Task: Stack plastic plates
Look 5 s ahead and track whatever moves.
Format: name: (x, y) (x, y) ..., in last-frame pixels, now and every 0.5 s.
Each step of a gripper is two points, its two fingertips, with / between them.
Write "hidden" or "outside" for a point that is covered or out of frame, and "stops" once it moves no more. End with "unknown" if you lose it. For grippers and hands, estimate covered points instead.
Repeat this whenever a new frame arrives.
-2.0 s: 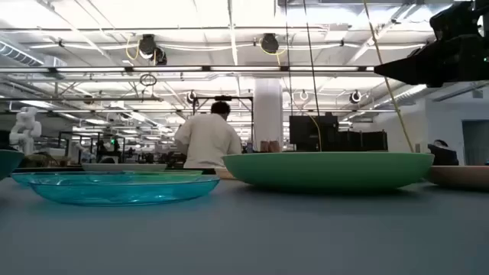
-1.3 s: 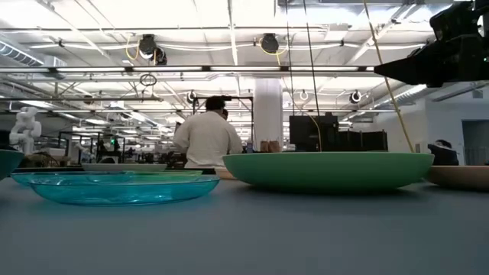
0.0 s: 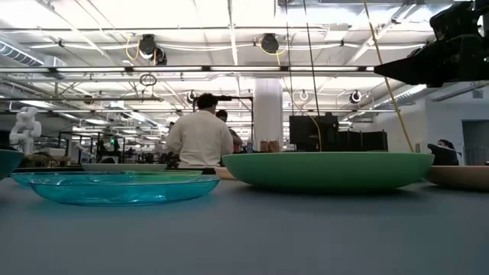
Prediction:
robot's left gripper: outside outside outside outside outside outside outside (181, 17)/(179, 8) (155, 14)/(153, 6) outside outside
robot's right gripper: (378, 78)/(377, 78) (378, 78)/(377, 78) (378, 78)/(377, 78) (374, 58)/(374, 59) (374, 46)/(373, 47) (367, 41)/(366, 42) (351, 38)/(351, 39) (323, 26)/(323, 27) (283, 3)/(282, 4) outside outside

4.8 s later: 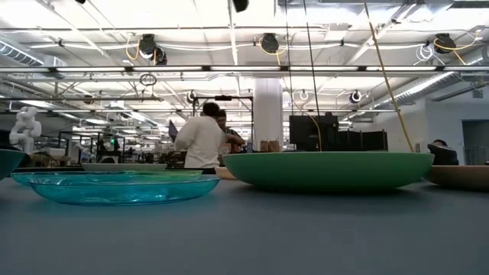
dark teal plate: (6, 163) (6, 163) (6, 163) (6, 163) (6, 163) (6, 163) (7, 170) (9, 171) (21, 167) (21, 160) (31, 112)
transparent blue plate: (125, 189) (125, 189) (125, 189) (125, 189) (125, 189) (125, 189) (125, 189) (125, 189) (139, 189) (149, 188) (149, 188)
robot's left gripper: outside (94, 1)/outside (87, 2)/outside stops
robot's right gripper: outside outside (55, 34)/(57, 35) (63, 88)/(65, 89) (64, 102)/(83, 108) (30, 142)/(75, 155) (29, 157)/(74, 168) (30, 157)/(61, 165) (32, 149)/(45, 153) (30, 139)/(30, 139) (56, 74)/(56, 74)

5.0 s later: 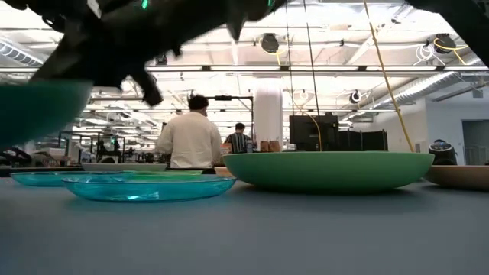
dark teal plate: (31, 112) (32, 157) (33, 162) (33, 162) (32, 140) (30, 119) (61, 49) (200, 41) (310, 85) (336, 133) (332, 143)
transparent blue plate: (149, 188) (147, 176) (148, 172) (149, 170) (147, 178) (145, 185) (144, 189) stops
robot's left gripper: (87, 1)/outside outside outside outside outside outside outside outside outside (100, 7)/(98, 0) (106, 16)/(105, 9)
robot's right gripper: (56, 74)/(56, 74) outside (132, 109)/(151, 123) (114, 128)/(145, 148) (91, 152)/(121, 170) (82, 137)/(85, 139) (103, 52)/(103, 52) (259, 31)/(259, 31) (334, 77)/(334, 77) (354, 119)/(355, 119) (338, 112)/(343, 116)

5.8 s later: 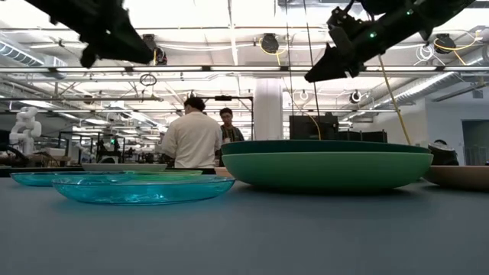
robot's left gripper: (152, 63)/(156, 58) (155, 107)/(159, 106) (123, 145)/(122, 146) (121, 152)/(119, 153) (123, 152)/(121, 154) (122, 153)/(122, 153) (124, 152)/(121, 154) stops
robot's right gripper: (306, 76)/(309, 79) (309, 81)/(312, 82) (310, 82)/(312, 84) (313, 86)/(315, 88) stops

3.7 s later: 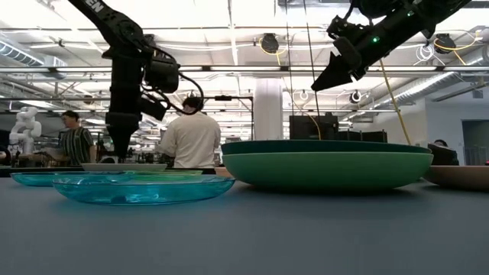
gray plate: (124, 169) (124, 169) (124, 169) (124, 169) (124, 169) (122, 162) (145, 140) (211, 88) (257, 52) (272, 74) (278, 88)
robot's left gripper: (121, 154)/(121, 157) (120, 154)/(120, 157) (122, 155)/(122, 158) (117, 160)/(117, 163) (109, 171)/(109, 175) (110, 170)/(110, 170) (138, 136)/(138, 137) (211, 68)/(212, 68) (247, 38)/(247, 37) (265, 51)/(264, 49) (262, 53)/(261, 51)

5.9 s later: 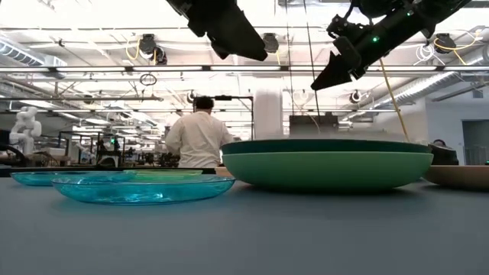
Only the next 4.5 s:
gray plate: (321, 146) (345, 144) hidden hidden hidden hidden hidden hidden hidden hidden
robot's left gripper: (263, 56)/(260, 48) (260, 60)/(255, 52) (217, 101)/(209, 98) (196, 98)/(190, 95) (169, 79)/(168, 78) (146, 101)/(145, 101) (147, 91)/(147, 91) stops
robot's right gripper: (312, 86)/(315, 87) (312, 86)/(315, 87) (313, 87)/(315, 88) (313, 87)/(316, 89) (312, 86)/(316, 90) (286, 86)/(291, 90) (316, 129)/(323, 129) (333, 157)/(340, 154) (334, 170)/(342, 165) (345, 162)/(346, 162)

